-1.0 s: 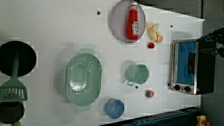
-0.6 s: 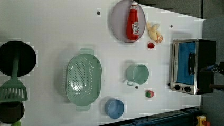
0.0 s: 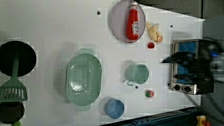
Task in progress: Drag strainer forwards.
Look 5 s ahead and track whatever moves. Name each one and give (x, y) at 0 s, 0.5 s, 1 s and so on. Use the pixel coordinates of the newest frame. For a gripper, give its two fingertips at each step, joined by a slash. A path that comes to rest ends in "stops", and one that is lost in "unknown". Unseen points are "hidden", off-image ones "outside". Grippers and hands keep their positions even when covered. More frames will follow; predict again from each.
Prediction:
green oval strainer: (84, 79) (84, 79) (84, 79) (84, 79) (84, 79) (83, 77) (81, 68) (78, 57) (77, 47) (77, 36) (77, 34)
black robot gripper: (161, 63)/(173, 77) (106, 72)/(119, 87) (90, 69)/(98, 86) (83, 67)/(88, 84) (78, 66)/(80, 84) (72, 61)/(74, 79) (71, 48)/(73, 66) (72, 36)/(73, 55) (71, 26)/(71, 44) (71, 14)/(70, 33) (77, 15)/(76, 34)

